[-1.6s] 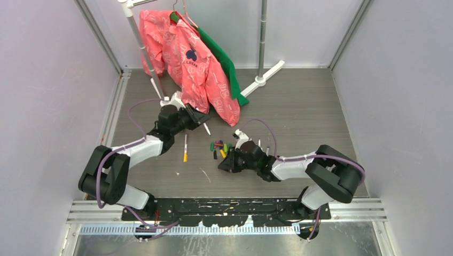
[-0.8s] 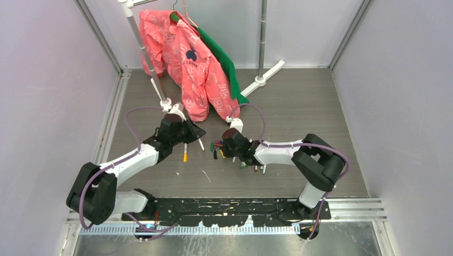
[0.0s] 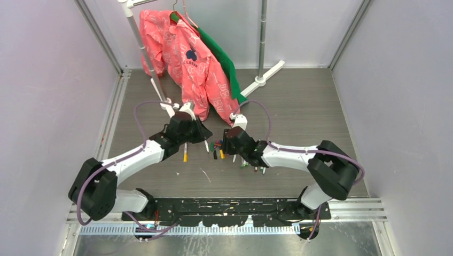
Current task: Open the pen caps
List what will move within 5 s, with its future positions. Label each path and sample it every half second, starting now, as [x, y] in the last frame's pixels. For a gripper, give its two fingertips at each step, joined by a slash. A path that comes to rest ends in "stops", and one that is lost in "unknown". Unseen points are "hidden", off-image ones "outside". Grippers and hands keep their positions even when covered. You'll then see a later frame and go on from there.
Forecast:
white pen: [205, 139] [221, 145] [233, 150] [238, 152] stops
white pen: [185, 146] [185, 146] [185, 146] [185, 146] [185, 146] [185, 146] [185, 146] [187, 146] [189, 147] [193, 147] [200, 149]
yellow pen cap: [185, 158] [185, 158] [185, 158] [185, 158] [185, 158] [185, 158] [185, 158] [186, 158] [188, 158] [195, 159] [202, 160]
robot's left gripper: [210, 134]/[211, 133] [227, 142]/[228, 142] [238, 148]/[240, 149] [244, 151]/[246, 151] [242, 150]/[245, 151] [230, 137]/[235, 137] [187, 140]/[192, 139] [185, 146]/[189, 144] [188, 141]/[190, 141] [193, 137]/[194, 137] [201, 141]/[202, 141]
robot's right gripper: [222, 145]/[229, 144] [240, 142]/[249, 142] [248, 142]/[256, 143] [249, 142]/[258, 143] [250, 142]/[258, 143] [249, 142]/[258, 143] [246, 142]/[254, 143] [245, 142]/[254, 143] [245, 142]/[254, 143] [242, 143]/[250, 143] [221, 151]/[229, 150]

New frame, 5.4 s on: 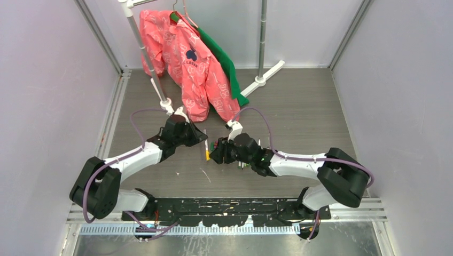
white pen: [206, 143] [209, 142] [211, 141] [209, 143] [207, 141] [208, 135] [210, 132] [212, 133] [212, 133] [207, 125] [204, 124]
yellow pen cap: [207, 156] [210, 154] [212, 154] [212, 155] [210, 153] [210, 146] [212, 143] [214, 146] [215, 148] hidden hidden
robot's left gripper: [206, 137]/[206, 137] [210, 135]/[210, 135] [211, 137]/[211, 136] [212, 141]/[215, 139] [212, 141]/[213, 140] [211, 130]/[212, 130] [210, 130]/[212, 130] [217, 129]/[218, 129] [218, 129]/[219, 129] [213, 120]/[214, 120] [207, 116]/[208, 115]
robot's right gripper: [210, 155]/[217, 153] [207, 157]/[214, 154] [212, 156]/[213, 155] [210, 156]/[211, 156] [210, 156]/[212, 156] [212, 146]/[213, 146] [214, 146]/[215, 146] [215, 148]/[217, 148] [215, 148]/[216, 148] [220, 149]/[222, 149] [235, 153]/[237, 153]

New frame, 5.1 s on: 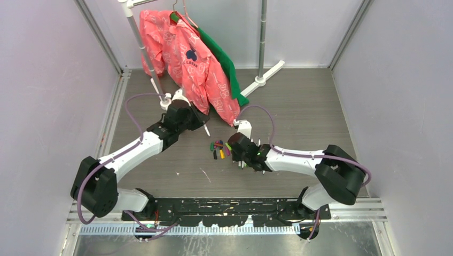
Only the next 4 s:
white pen: [204, 124] [204, 129] [206, 133] [218, 138] [236, 151] [250, 152] stops
robot's left gripper: [207, 118]/[208, 118] [207, 124]/[208, 123] [208, 126]/[209, 125] [218, 131]/[219, 131] [242, 148]/[243, 148] [253, 151]/[254, 151] [252, 150]/[255, 150] [234, 134]/[239, 134] [181, 136]/[203, 136]
robot's right gripper: [234, 152]/[235, 151] [227, 152]/[229, 151] [223, 152]/[229, 151] [233, 143]/[241, 143] [256, 141]/[264, 143] [262, 142]/[271, 144] [263, 141]/[272, 144] [261, 141]/[274, 144] [265, 132]/[286, 138]

